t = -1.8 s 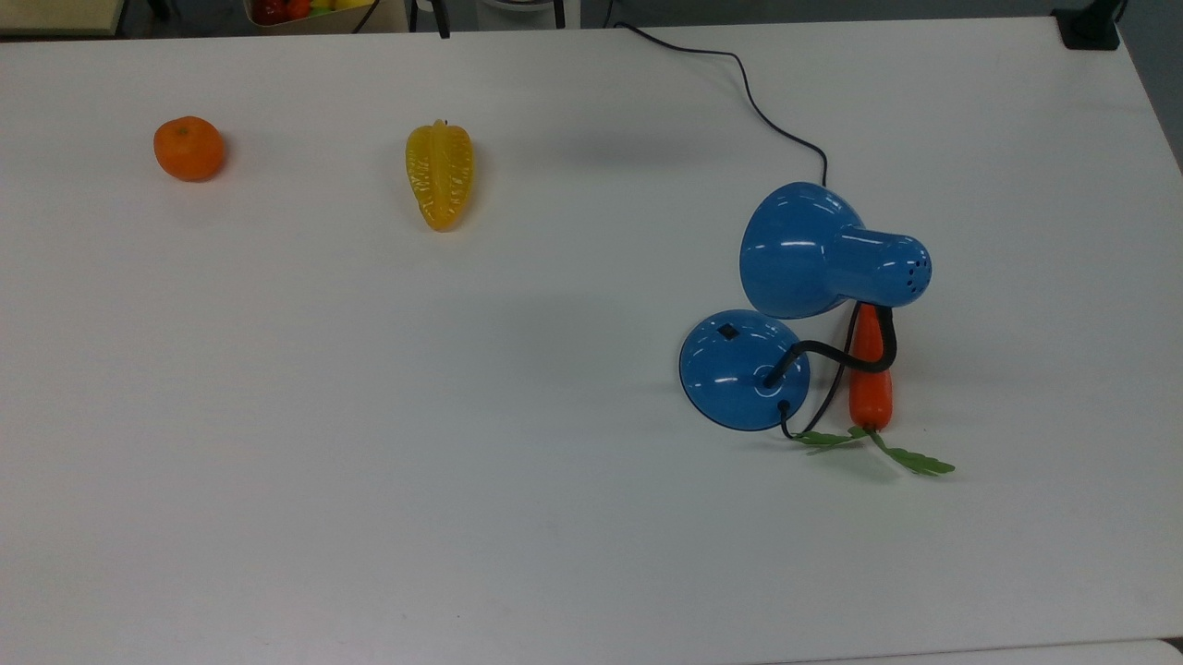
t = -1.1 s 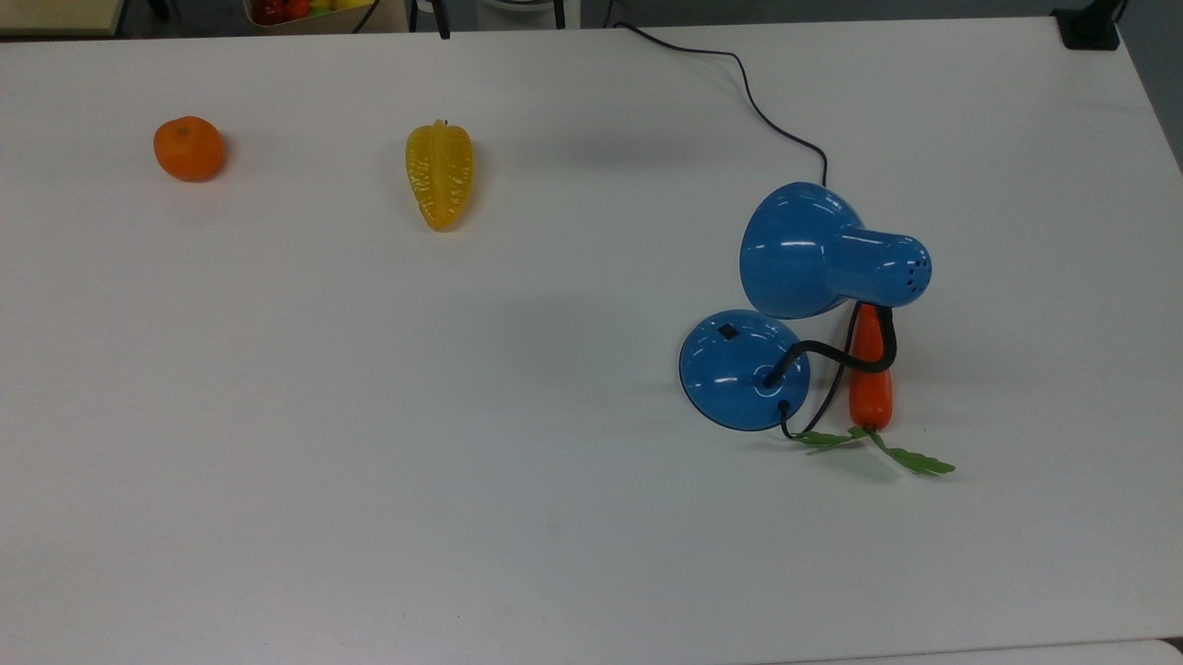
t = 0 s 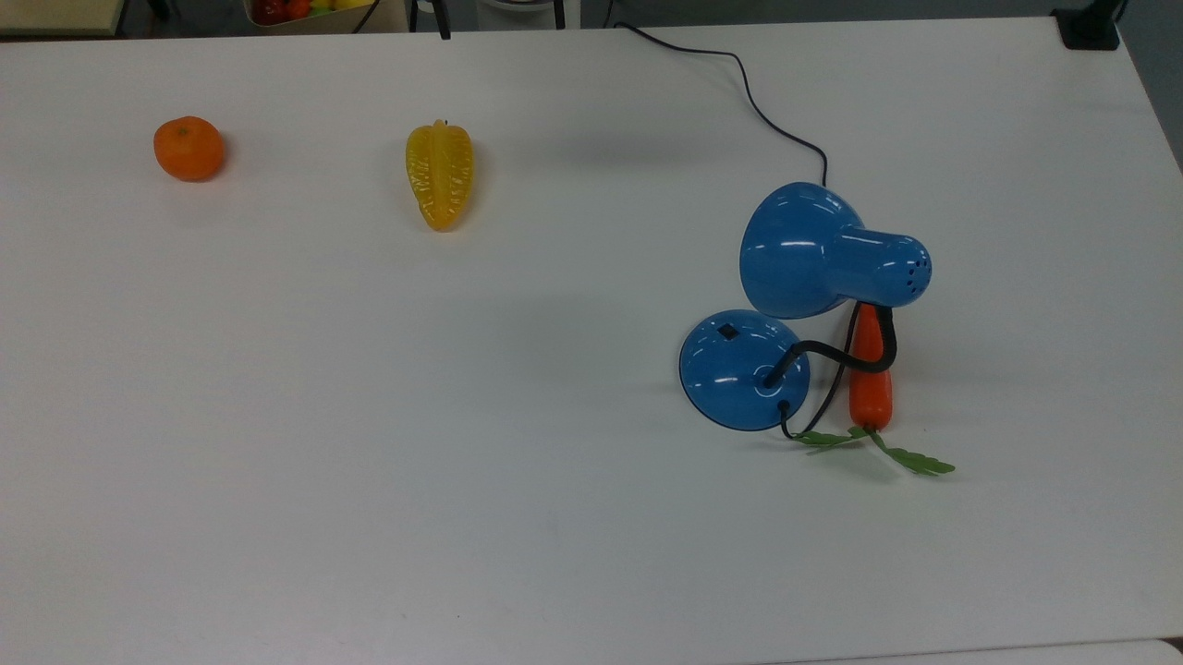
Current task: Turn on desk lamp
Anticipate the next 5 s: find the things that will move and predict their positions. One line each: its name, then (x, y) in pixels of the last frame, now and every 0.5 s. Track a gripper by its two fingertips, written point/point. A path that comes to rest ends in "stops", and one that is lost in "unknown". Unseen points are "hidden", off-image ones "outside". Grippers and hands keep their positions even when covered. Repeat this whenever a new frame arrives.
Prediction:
gripper: (457, 33)/(558, 26) (483, 46)/(535, 43) (510, 54)/(517, 53) (519, 60)/(520, 59) (556, 84)/(557, 84) (588, 154)/(589, 153) (633, 206)/(633, 206) (667, 254)/(668, 254) (702, 282)/(703, 282) (716, 308)/(717, 308) (721, 324)/(721, 324)

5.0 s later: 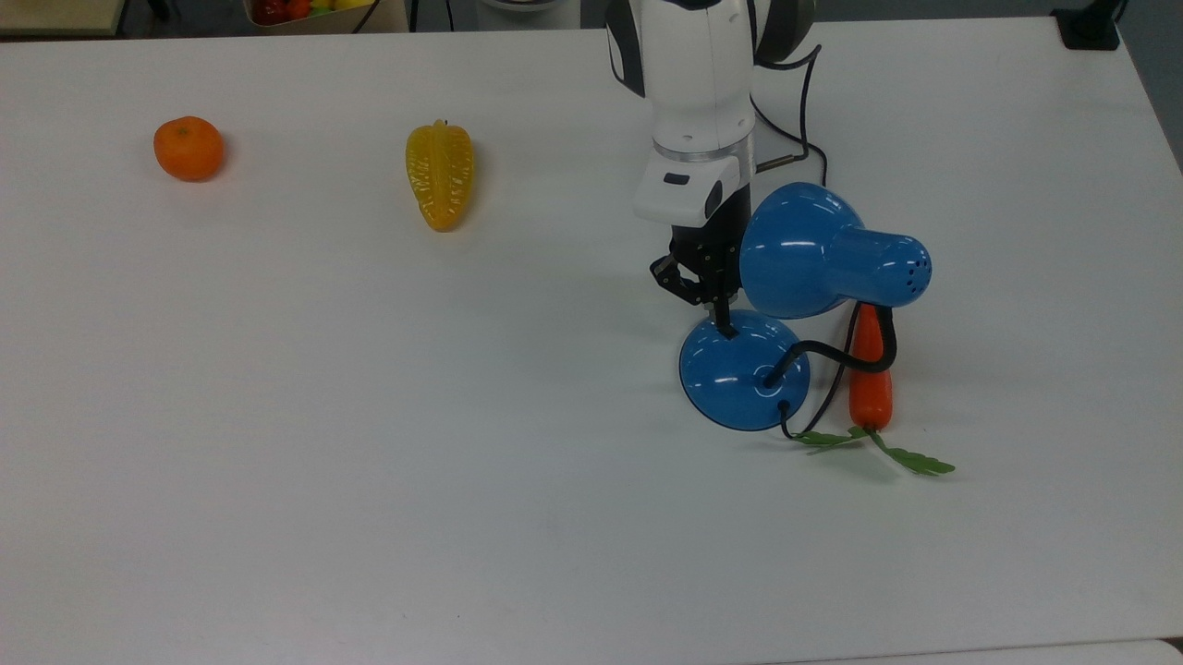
gripper: (720, 323)/(720, 323) (728, 329)/(728, 329) (728, 333)/(729, 333) (729, 334)/(730, 333) (732, 336)/(733, 336) (733, 336)/(733, 336) (733, 337)/(734, 337) (733, 338)/(734, 338) (732, 337)/(733, 337) (711, 286)/(713, 286) (654, 223)/(704, 208)

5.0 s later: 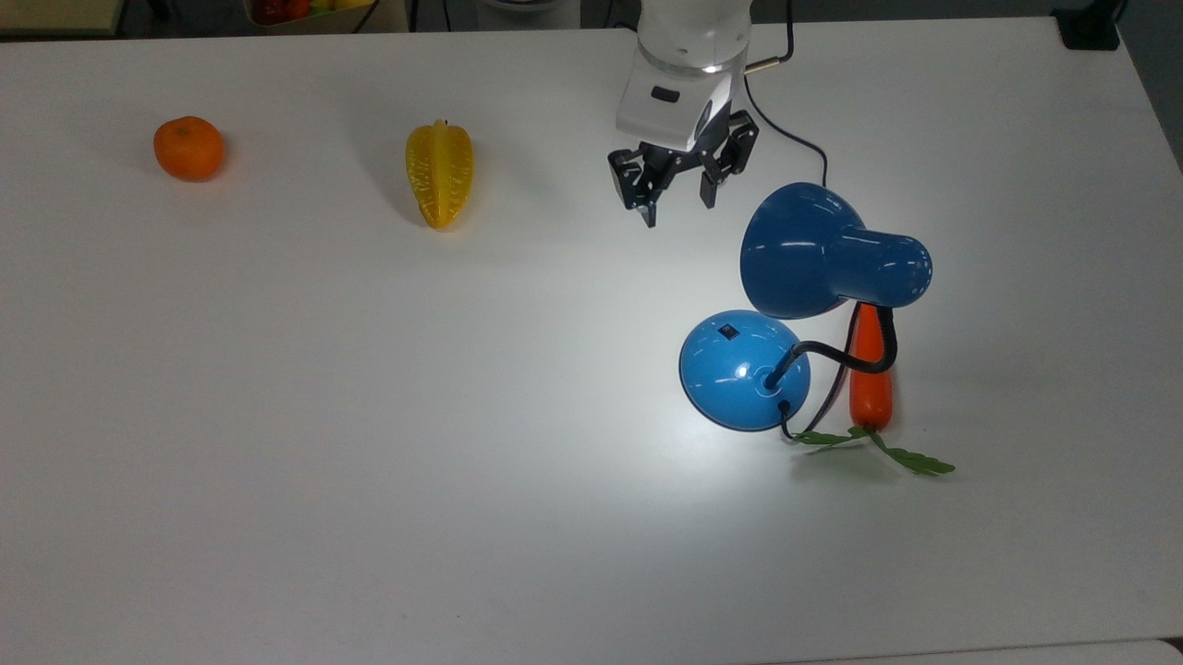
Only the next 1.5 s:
gripper: (652, 219)/(704, 204) (593, 104)/(679, 86) (513, 29)/(609, 21) (458, 33)/(556, 29)

